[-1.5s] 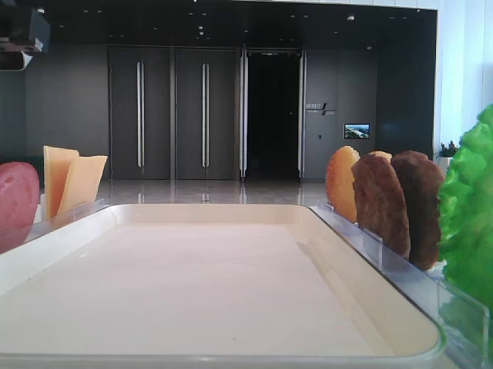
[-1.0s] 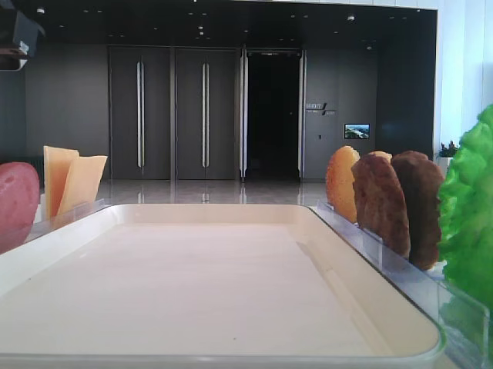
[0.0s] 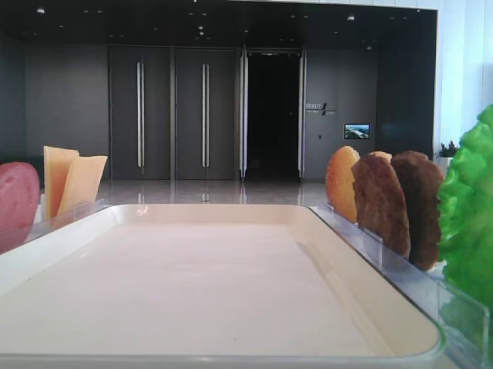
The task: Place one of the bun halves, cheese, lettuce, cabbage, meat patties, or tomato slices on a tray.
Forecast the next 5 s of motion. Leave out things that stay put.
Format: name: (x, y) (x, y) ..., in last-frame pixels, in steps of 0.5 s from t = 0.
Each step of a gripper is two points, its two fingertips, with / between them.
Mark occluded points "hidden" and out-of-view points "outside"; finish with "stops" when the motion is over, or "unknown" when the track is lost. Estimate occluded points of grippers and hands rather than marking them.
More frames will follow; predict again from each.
bottom bun half with white cut face: hidden hidden (0, 100) (23, 89) (70, 110) (117, 156) (138, 172) (154, 196) (160, 219) (165, 217) (172, 219)
black gripper: outside outside outside outside (54, 68)/(12, 96) (88, 105)/(48, 134) (110, 127)/(79, 155) (126, 155)/(100, 181) (133, 180)/(108, 205) (138, 180)/(114, 205) (143, 182)/(120, 207)

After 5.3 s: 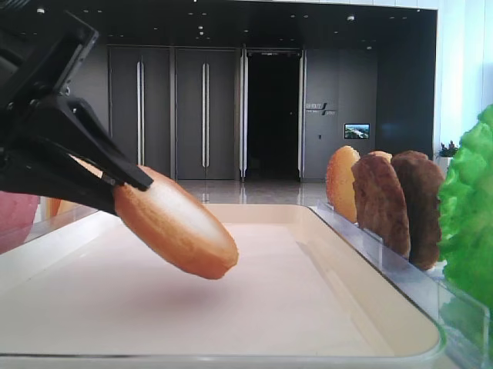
bottom bun half with white cut face: (176, 222) (183, 230) (190, 238) (190, 242) (183, 240) (180, 244) (176, 251) (171, 257) (169, 261) (166, 267) (161, 281)
black gripper: (147, 184)/(124, 210) (154, 192)/(131, 219) (162, 201)/(138, 228) (162, 205)/(139, 232) (155, 203)/(132, 230) (154, 204)/(127, 236) (158, 196)/(118, 249) (162, 188)/(108, 262) (160, 190)/(100, 272) (151, 197)/(87, 280) (147, 141)/(90, 219)

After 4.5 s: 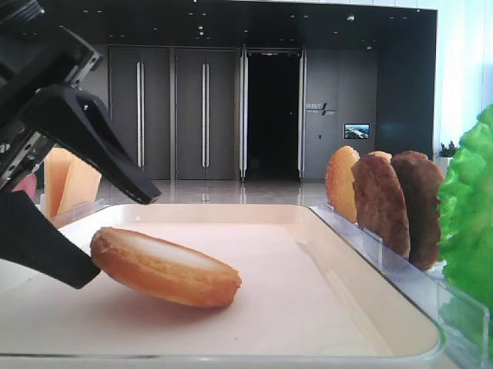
bottom bun half with white cut face: (166, 268) (160, 281) (156, 291) stops
black gripper: (151, 198)/(86, 281) (147, 139)/(91, 216) (146, 75)/(97, 145) (150, 15)/(101, 75) (133, 32)/(85, 81) outside outside outside outside outside outside

